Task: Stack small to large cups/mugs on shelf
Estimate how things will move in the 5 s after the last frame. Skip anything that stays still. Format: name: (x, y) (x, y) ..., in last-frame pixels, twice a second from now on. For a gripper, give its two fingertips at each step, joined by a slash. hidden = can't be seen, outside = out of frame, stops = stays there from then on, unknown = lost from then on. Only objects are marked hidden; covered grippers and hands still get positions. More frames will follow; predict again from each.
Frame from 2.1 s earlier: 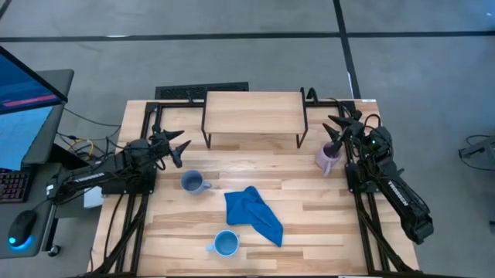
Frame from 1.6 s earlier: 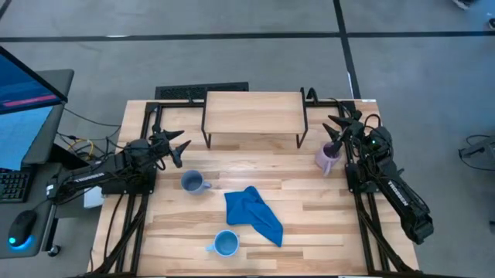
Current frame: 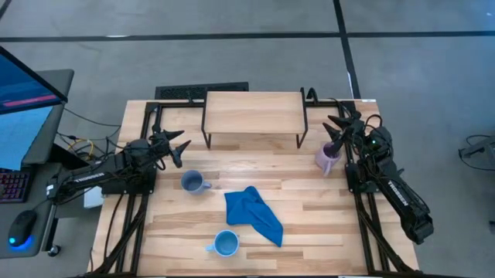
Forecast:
robot's right gripper: (323, 123)/(328, 116) (330, 117)/(335, 109) (337, 117)/(341, 107) (335, 111)/(339, 101) (326, 112)/(329, 103) (323, 121)/(327, 112) (321, 137)/(325, 129) (325, 144)/(329, 138) (332, 146)/(337, 141) stops

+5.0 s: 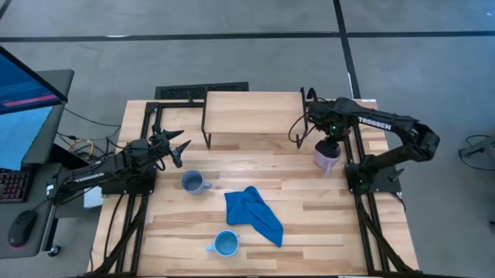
lilac mug: (327, 158) (328, 157) (328, 157) (328, 156) (327, 156) (326, 154) (329, 150) (328, 143) (321, 129) (317, 117) (306, 106)
robot's right gripper: (332, 147)/(338, 141) (333, 144)/(338, 139) (331, 145)/(336, 140) (331, 145)/(336, 140) (331, 145)/(337, 140) (329, 146)/(332, 143) (334, 143)/(335, 142) (336, 137)/(337, 136) (329, 117)/(330, 116) (329, 106)/(330, 105) (321, 93)/(322, 92)

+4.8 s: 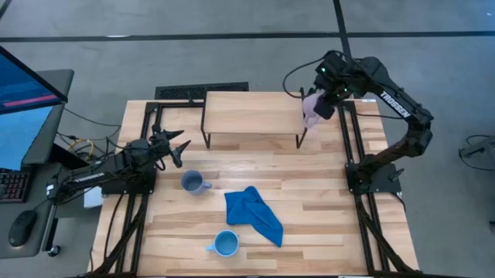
lilac mug: (314, 110) (294, 100) (282, 110) (283, 108) (286, 108) (288, 111) (290, 112) stops
robot's right gripper: (326, 99)/(327, 97) (305, 90)/(306, 88) (288, 99)/(289, 97) (292, 94)/(293, 92) (292, 97)/(293, 95) (294, 100)/(295, 99) stops

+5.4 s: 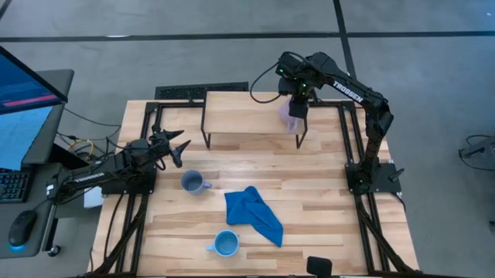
robot's right gripper: (297, 102)/(297, 98) (295, 102)/(296, 96) (292, 100)/(293, 93) (291, 99)/(292, 92) (292, 94)/(294, 87) (292, 94)/(294, 87) (293, 88)/(294, 81) (285, 97)/(286, 90) (285, 117)/(285, 110) (297, 130)/(298, 123) (298, 160)/(299, 154)

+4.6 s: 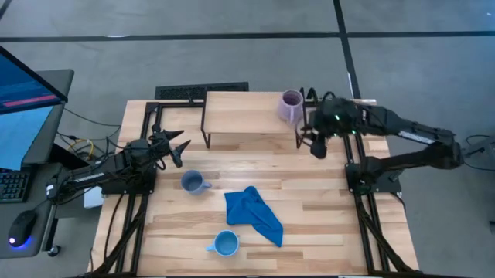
grey-blue mug: (194, 182) (194, 182) (194, 182) (194, 182) (194, 182) (194, 182) (193, 185) (196, 180) (202, 164) (208, 143) (220, 124)
robot's left gripper: (185, 131)/(191, 140) (185, 131)/(191, 140) (183, 139)/(186, 147) (171, 148)/(175, 152) (180, 166)/(183, 169) (181, 175)/(184, 176) (184, 178)/(186, 179) (187, 176)/(188, 176) (198, 155)/(198, 155) (199, 129)/(199, 129) (213, 110)/(213, 110)
robot's right gripper: (299, 136)/(300, 129) (297, 166)/(297, 160) (290, 181)/(290, 174) (289, 178)/(289, 171) (289, 170)/(290, 163) stops

